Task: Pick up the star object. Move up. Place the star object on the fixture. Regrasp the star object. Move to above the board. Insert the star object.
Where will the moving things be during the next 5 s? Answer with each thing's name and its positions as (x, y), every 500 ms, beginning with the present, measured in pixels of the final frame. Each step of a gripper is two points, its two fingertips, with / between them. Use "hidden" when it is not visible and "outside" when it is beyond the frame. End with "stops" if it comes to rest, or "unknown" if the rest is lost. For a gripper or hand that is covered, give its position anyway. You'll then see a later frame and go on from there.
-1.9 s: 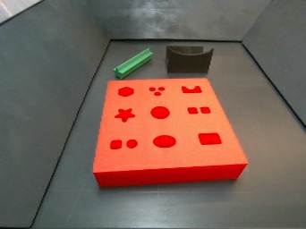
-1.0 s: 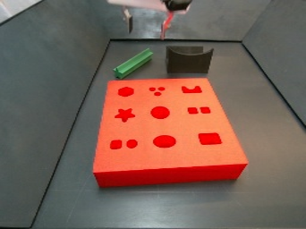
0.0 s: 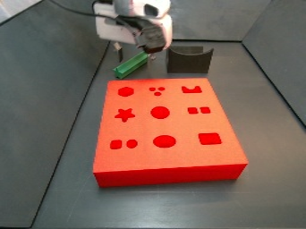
green star-shaped peg: (133, 64) (134, 65) (134, 65) (133, 63) (133, 51) (133, 37) (131, 15) (137, 3) (151, 1) (167, 2) (179, 3)
gripper: (149, 67)/(123, 62) (141, 68)/(130, 66) (140, 68)/(129, 66) (140, 67)/(129, 65) (141, 54)/(129, 53) (141, 40)/(129, 39) (140, 19)/(127, 17) (145, 5)/(130, 6) (161, 3)/(145, 4) (178, 3)/(160, 4) (191, 6)/(174, 7)

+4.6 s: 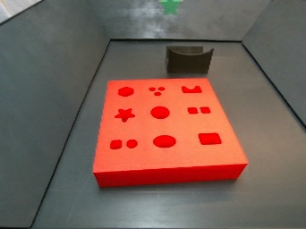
green star-shaped peg: (170, 2) (181, 4) (193, 5) (194, 17) (192, 31) (190, 42) (190, 47) stops
gripper: (182, 2)/(164, 3) (193, 7)/(177, 9) (202, 6)/(187, 7) (202, 7)/(187, 8) (199, 31)/(185, 31) (198, 49)/(186, 48) (205, 49)/(180, 48) (211, 33)/(181, 33) (216, 10)/(183, 9) outside outside

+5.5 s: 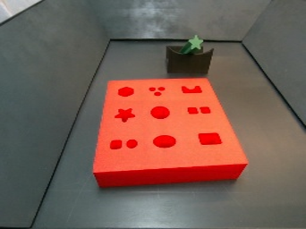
green star-shaped peg: (190, 47) (190, 47) (190, 47) (190, 47) (190, 47) (190, 47) (190, 47) hidden (192, 25) (195, 7) hidden
gripper: outside outside outside outside outside (213, 21)/(181, 21) (209, 43)/(179, 43) (199, 55)/(186, 55) (202, 35)/(188, 36) (206, 9)/(191, 10) outside

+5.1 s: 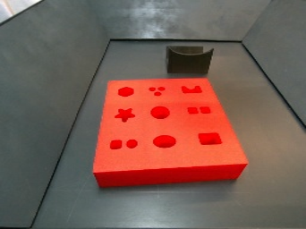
green star-shaped peg: hidden hidden hidden hidden (153, 1) (156, 2) (160, 13) (153, 28) (138, 45) (124, 67) (120, 75)
gripper: outside outside outside outside outside outside outside (169, 2)/outside (146, 31)/(123, 28) (132, 62)/(111, 57) (127, 73)/(106, 68)

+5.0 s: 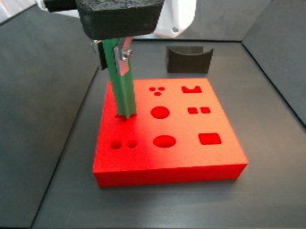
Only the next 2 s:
green star-shaped peg: (120, 75) (116, 79) (117, 86) (126, 90) (132, 91)
red board with shaped holes: (165, 129) (165, 129) (164, 129) (168, 125) (173, 121)
gripper: (127, 73)/(106, 68) (123, 77)/(102, 71) (123, 82)/(103, 75) (135, 88)/(117, 82) (143, 88)/(127, 81)

